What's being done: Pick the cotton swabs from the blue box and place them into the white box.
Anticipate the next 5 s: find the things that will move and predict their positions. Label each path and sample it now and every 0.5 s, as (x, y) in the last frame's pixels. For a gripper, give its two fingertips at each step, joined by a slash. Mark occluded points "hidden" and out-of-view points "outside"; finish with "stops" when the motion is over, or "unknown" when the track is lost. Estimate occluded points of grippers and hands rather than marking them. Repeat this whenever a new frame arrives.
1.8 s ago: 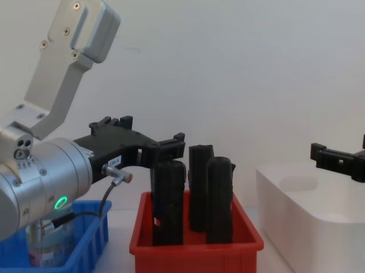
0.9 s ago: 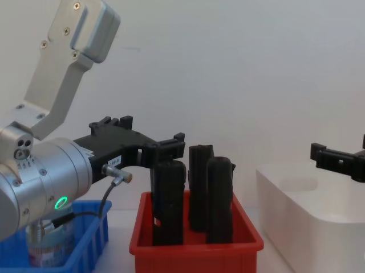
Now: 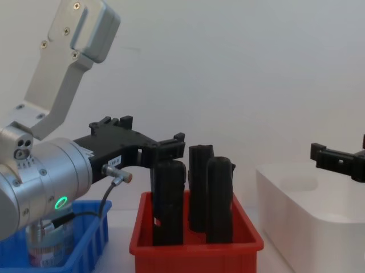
right gripper: (314, 154)/(364, 144) (298, 157)/(350, 146) (262, 175)/(306, 161) (244, 179)/(286, 164) (228, 182)/(269, 166) (219, 184)/(259, 169) (208, 190)/(247, 175) (196, 195)/(236, 182) (189, 192)/(229, 180) (191, 189)/(219, 178) (195, 183)/(218, 175)

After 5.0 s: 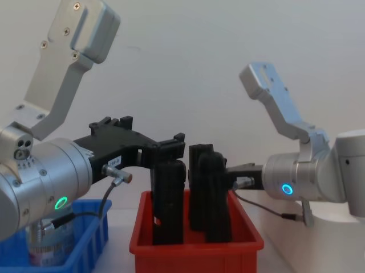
black folded umbrella: (215, 200) (230, 150) (267, 97) (315, 81) (339, 160) hidden hidden hidden hidden hidden hidden
left gripper: (180, 145)/(128, 127) (180, 145)/(128, 127) (180, 145)/(128, 127) (180, 145)/(128, 127) (180, 145)/(128, 127) (155, 153)/(102, 136) (113, 166)/(59, 150) (96, 183)/(43, 168) (85, 200)/(35, 187) (74, 218)/(26, 206) (67, 230)/(21, 218)
right gripper: (195, 183)/(218, 175) (212, 129)/(235, 122) (251, 74)/(275, 69) (300, 57)/(325, 53) (317, 73)/(352, 71) (316, 85)/(360, 82) (316, 89)/(363, 87) stops

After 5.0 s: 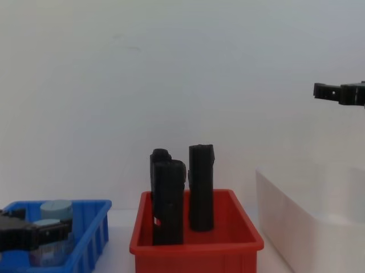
cotton swab jar with blue lid: (46, 245) (46, 245) (46, 245) (46, 244) (46, 243) (45, 241) (50, 206) (62, 144) (102, 66) (155, 8) (192, 2)
left gripper: (67, 230)/(21, 218) (69, 233)/(22, 222) (67, 237)/(22, 227) (65, 239)/(23, 229) (64, 237)/(24, 228) (62, 235)/(26, 227) (67, 199)/(31, 191) (80, 137)/(43, 126) (118, 59)/(81, 51) (169, 0)/(135, 0) (206, 0)/(174, 0)
right gripper: (317, 91)/(364, 89) (317, 91)/(364, 89) (317, 91)/(364, 89) (317, 91)/(364, 89) (317, 91)/(364, 89) (317, 91)/(364, 89) (315, 90)/(363, 87) (308, 86)/(355, 82) (282, 79)/(326, 73) (255, 79)/(298, 69) (223, 85)/(265, 69)

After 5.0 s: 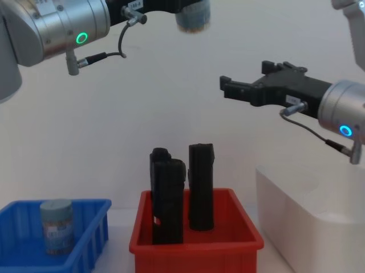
cotton swab jar with blue lid: (192, 2) (199, 11) (205, 19) (207, 21) (210, 23) (213, 24) (224, 32) (267, 61) (312, 97) (321, 124) (326, 137)
left gripper: (206, 0)/(174, 0) (214, 4)/(181, 0) (221, 8)/(187, 0) (223, 12)/(188, 1) (225, 14)/(186, 1) (227, 16)/(184, 2) stops
right gripper: (223, 85)/(265, 69) (206, 70)/(250, 54) (191, 55)/(236, 39) (184, 47)/(229, 30) (188, 48)/(229, 32) (192, 49)/(229, 35) (204, 55)/(238, 43) (246, 82)/(282, 72) (290, 115)/(327, 107) (301, 140)/(337, 135) (306, 152)/(342, 147)

